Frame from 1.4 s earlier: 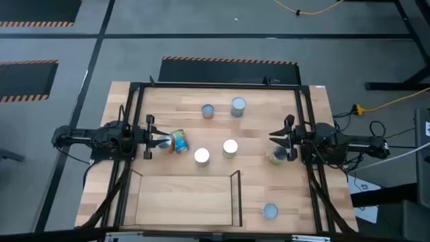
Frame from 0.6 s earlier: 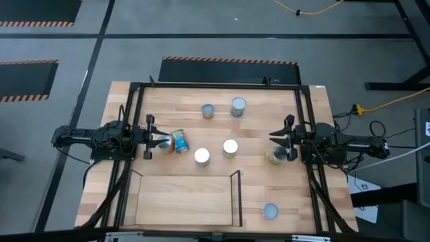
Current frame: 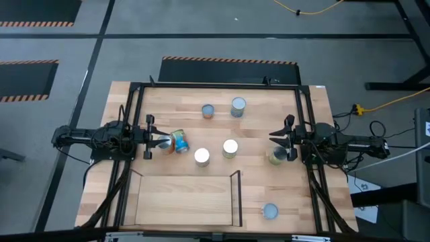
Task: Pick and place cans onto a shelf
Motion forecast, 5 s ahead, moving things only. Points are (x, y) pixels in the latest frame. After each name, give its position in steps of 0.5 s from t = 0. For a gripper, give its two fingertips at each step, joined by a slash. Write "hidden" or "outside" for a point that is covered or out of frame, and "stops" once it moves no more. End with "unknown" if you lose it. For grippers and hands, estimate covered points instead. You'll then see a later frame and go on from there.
robot's right gripper: (270, 138)/(269, 134) (270, 138)/(269, 134) (270, 138)/(269, 134) (270, 138)/(270, 133) (270, 136)/(270, 128) (272, 135)/(272, 124) (272, 130)/(273, 118) (254, 126)/(256, 115) (241, 130)/(243, 119) (234, 139)/(236, 130) (233, 141)/(235, 134)

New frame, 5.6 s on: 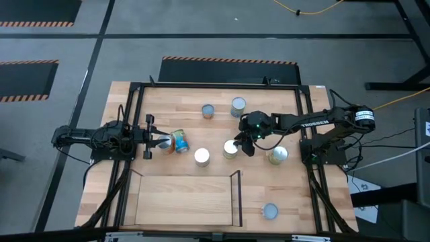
yellow-green labelled can: (230, 149) (231, 150) (231, 150) (232, 150) (231, 149) (226, 143) (221, 133) (212, 129) (208, 161) (208, 178) (208, 185)
robot's left gripper: (170, 135)/(170, 139) (170, 135)/(170, 139) (170, 135)/(170, 139) (170, 135)/(170, 139) (170, 135)/(170, 139) (168, 133)/(168, 137) (166, 126)/(167, 130) stops
robot's right gripper: (234, 143)/(235, 139) (234, 142)/(234, 140) (234, 142)/(234, 140) (234, 141)/(234, 141) (233, 139)/(233, 139) (229, 134)/(229, 134) (226, 122)/(226, 122) (217, 116)/(217, 116) (211, 148)/(211, 148) (208, 171)/(208, 170) (207, 174)/(207, 174)

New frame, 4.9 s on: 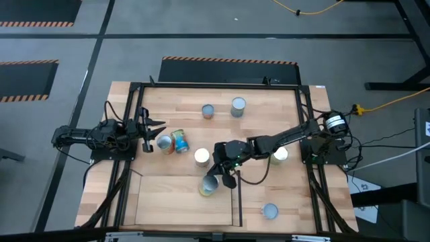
robot's left gripper: (166, 123)/(166, 127) (166, 123)/(166, 127) (166, 125)/(166, 129) (166, 126)/(166, 130) (188, 129)/(187, 133) (219, 147)/(217, 152) (232, 152)/(229, 161) (223, 152)/(222, 160) (215, 162)/(213, 171) (216, 170)/(214, 178) (212, 170)/(210, 178)
robot's right gripper: (208, 174)/(207, 174) (207, 175)/(207, 173) (207, 173)/(207, 170) (231, 154)/(230, 151) (246, 148)/(245, 145) stops

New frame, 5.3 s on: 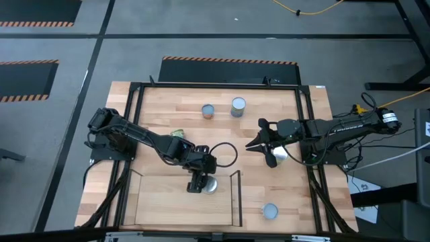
yellow-green labelled can: (209, 184) (208, 184) (206, 185) (203, 186) (194, 186) (175, 184) (158, 182) (154, 182) (156, 182) stops
robot's left gripper: (209, 172)/(208, 180) (207, 173)/(206, 178) (207, 175)/(207, 176) (206, 176)/(206, 176) (197, 177)/(197, 177) (173, 175)/(173, 175) (157, 175)/(157, 175) (151, 173)/(151, 173) (150, 169)/(150, 169) (153, 174)/(153, 174) (152, 175)/(153, 176)

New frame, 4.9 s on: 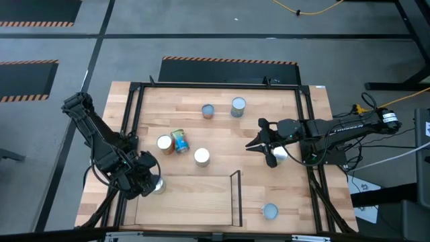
robot's left gripper: (152, 175)/(153, 176) (152, 174)/(153, 177) (151, 174)/(153, 176) (160, 172)/(161, 175) (182, 166)/(182, 169) stops
robot's right gripper: (246, 149)/(246, 146) (246, 149)/(246, 146) (246, 149)/(246, 146) (249, 156)/(248, 153) (268, 184)/(267, 182) (279, 193)/(278, 191) (275, 193)/(275, 190) (271, 202)/(270, 200) stops

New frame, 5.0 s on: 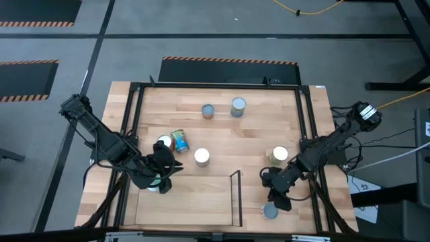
red and white labelled can: (269, 211) (269, 211) (270, 211) (271, 212) (262, 204) (239, 185) (220, 176) (207, 184) stops
robot's right gripper: (269, 202)/(268, 199) (270, 203)/(269, 200) (270, 205)/(269, 202) (269, 204)/(269, 203) (272, 197)/(272, 197) (248, 168)/(248, 168) (218, 165)/(218, 165) (206, 175)/(206, 174) (207, 176)/(207, 176) (207, 177)/(207, 174) (220, 169)/(219, 166)

